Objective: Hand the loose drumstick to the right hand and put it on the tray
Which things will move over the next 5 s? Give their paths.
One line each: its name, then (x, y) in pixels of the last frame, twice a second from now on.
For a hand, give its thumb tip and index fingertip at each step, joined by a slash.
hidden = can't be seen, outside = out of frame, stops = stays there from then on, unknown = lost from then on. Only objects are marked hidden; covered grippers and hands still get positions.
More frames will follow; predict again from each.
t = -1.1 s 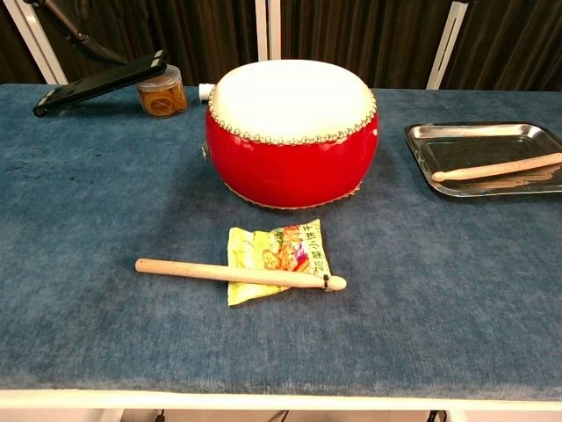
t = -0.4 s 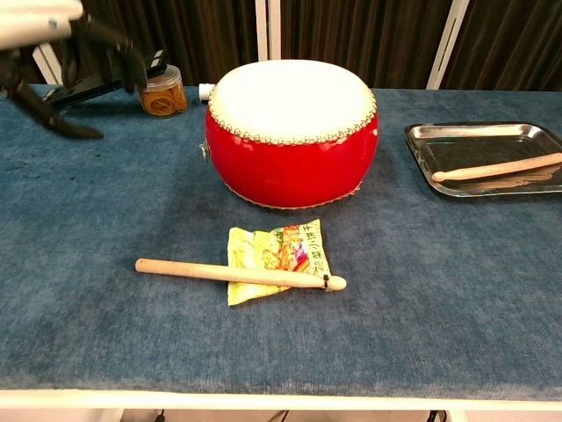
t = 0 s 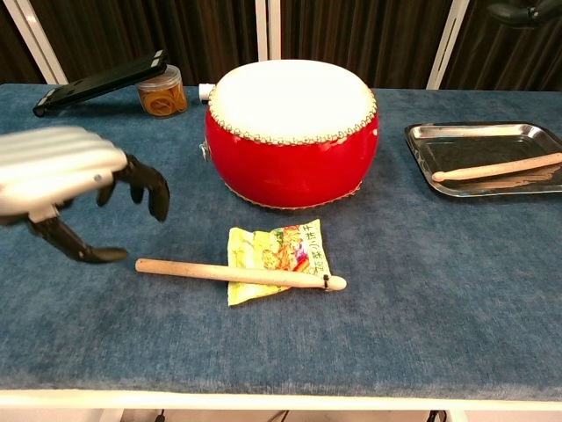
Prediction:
wooden drumstick with black band: (241, 274) (240, 278) (239, 276) (233, 270) (163, 183) (119, 68) (185, 7) (226, 0) (241, 0) (243, 0) (267, 0)
left robot hand: (126, 254)/(162, 220) (167, 291)/(193, 259) (174, 282)/(187, 266) (170, 273)/(180, 260) (115, 172)/(128, 157) (88, 26)/(102, 9) outside outside outside outside outside
right robot hand: (489, 10)/(493, 0) (501, 15)/(504, 0) (503, 18)/(509, 2) (504, 22)/(508, 5) (488, 17)/(494, 0) outside (316, 20)/(318, 0) (268, 2)/(266, 0) (244, 2)/(246, 0) outside outside

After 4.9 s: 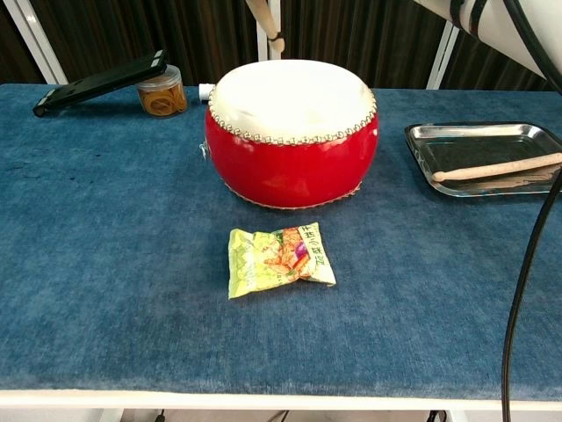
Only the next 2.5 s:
wooden drumstick with black band: (255, 0) (316, 0) (454, 3) (514, 76) (496, 138) (466, 141)
right robot hand: outside (309, 0)/(334, 0) (487, 28)/(500, 14) outside (509, 153)/(499, 138) (526, 155)/(495, 119)

